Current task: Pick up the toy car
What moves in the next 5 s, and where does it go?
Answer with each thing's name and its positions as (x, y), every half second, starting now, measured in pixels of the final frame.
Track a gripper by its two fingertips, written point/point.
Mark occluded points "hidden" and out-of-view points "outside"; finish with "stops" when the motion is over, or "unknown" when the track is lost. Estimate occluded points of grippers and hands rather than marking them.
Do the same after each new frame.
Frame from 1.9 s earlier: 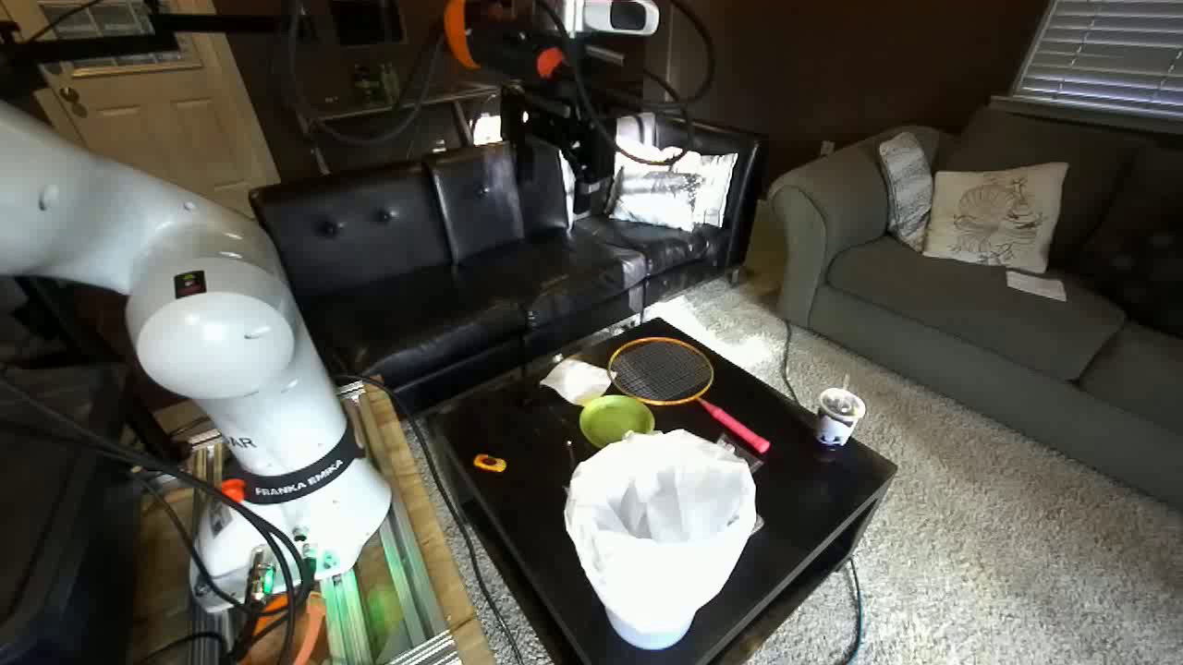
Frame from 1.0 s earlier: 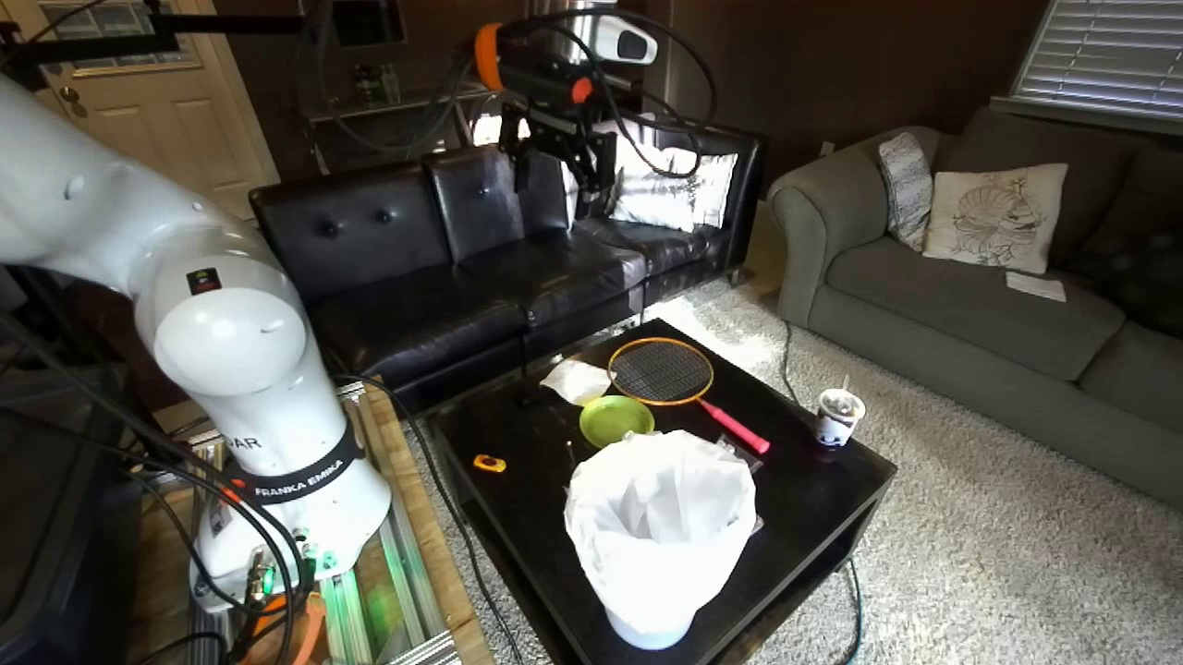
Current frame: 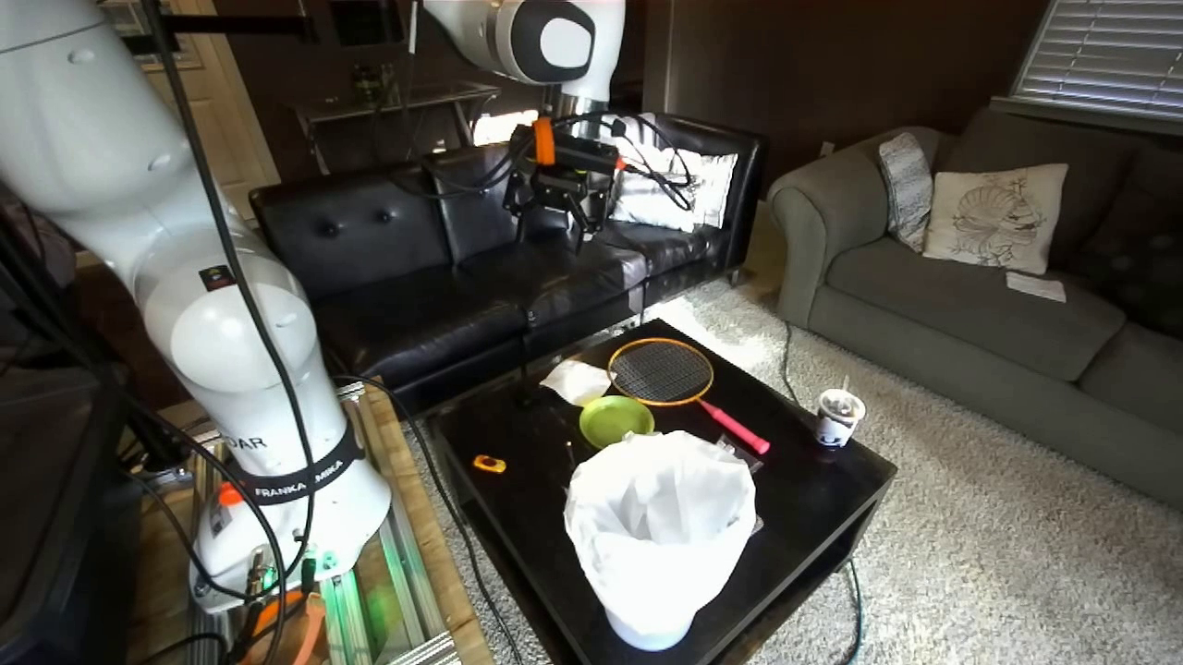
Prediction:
gripper: (580, 253)/(526, 241) (554, 270)/(503, 256) (519, 308)/(476, 300) (519, 339)/(477, 332) (516, 341)/(474, 335) (498, 360)/(460, 361) (488, 382)/(451, 383) (491, 395)/(454, 395) (497, 428)/(462, 431) (495, 443)/(459, 445) (495, 457)/(459, 456)

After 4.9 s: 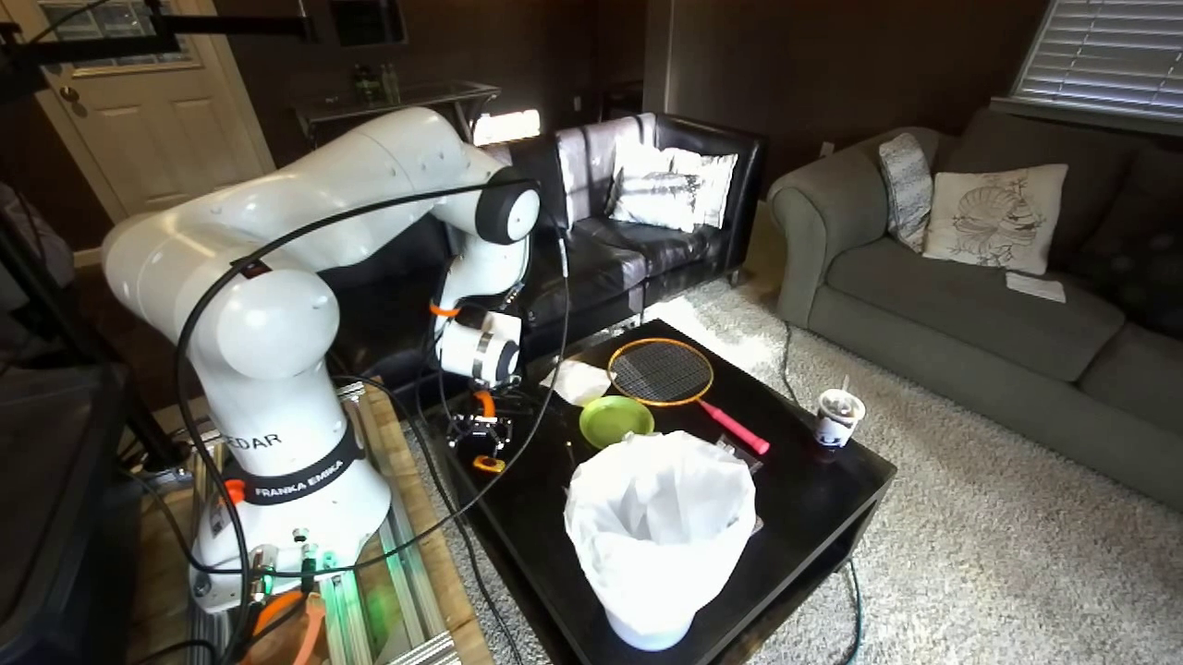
small orange toy car: (490, 464) (491, 465) (495, 469) (497, 471) (497, 473) (510, 461) (531, 440) hidden hidden hidden hidden
gripper: (495, 456)/(458, 456) (501, 461)/(465, 459) (507, 465)/(469, 463) (509, 468)/(482, 468) (505, 470)/(491, 470) (514, 460)/(500, 460) (540, 427)/(527, 428) (541, 420)/(527, 420) (541, 399)/(528, 399) (520, 375)/(506, 375) (496, 363)/(483, 360)

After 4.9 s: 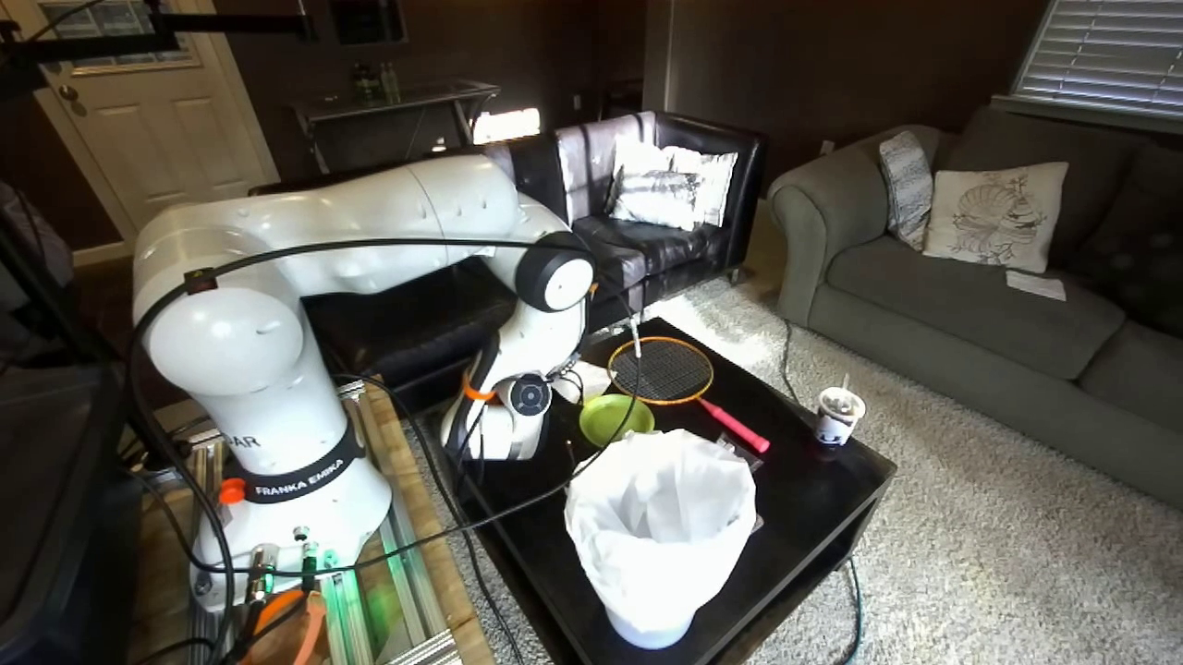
small orange toy car: hidden hidden (452, 413) (468, 429) (486, 442) (507, 445) (519, 447) hidden hidden hidden hidden
gripper: (501, 362)/(487, 359) (465, 366)/(453, 361) (452, 397)/(441, 389) (468, 415)/(458, 405) (501, 445)/(491, 436) (519, 461)/(507, 454) (548, 422)/(536, 418) (576, 373)/(564, 369) (571, 378)/(555, 373) (558, 391)/(546, 387) (550, 406)/(522, 395)

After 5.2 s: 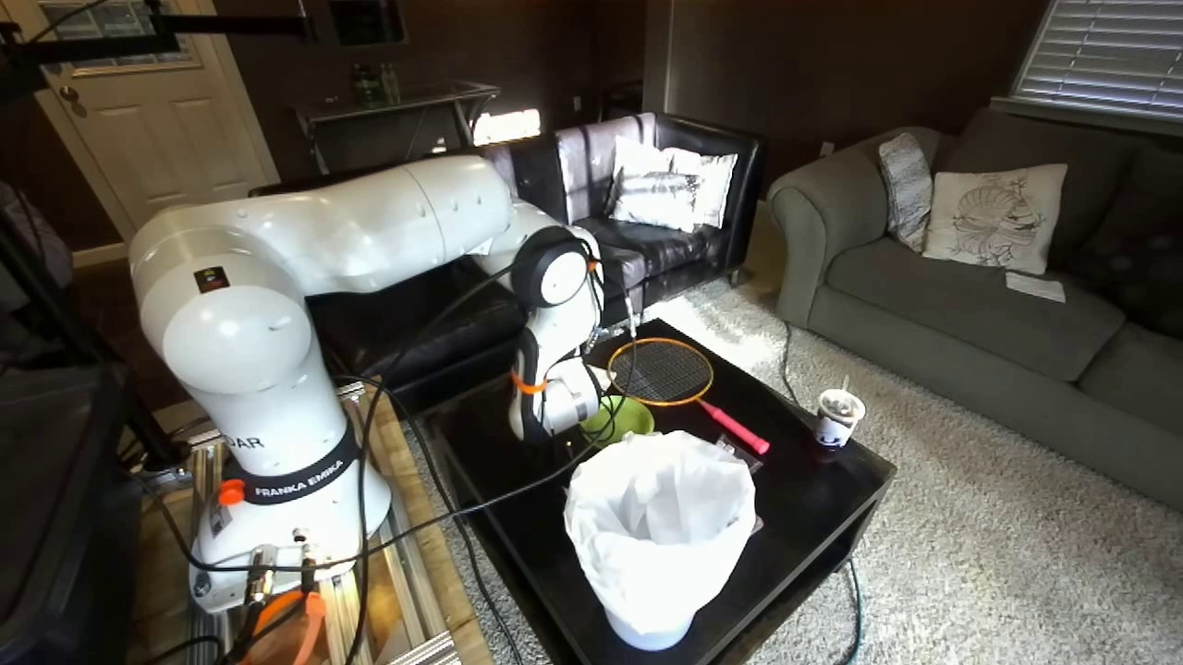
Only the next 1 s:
gripper: (551, 406)/(519, 393) (554, 412)/(524, 395) (575, 402)/(545, 388)

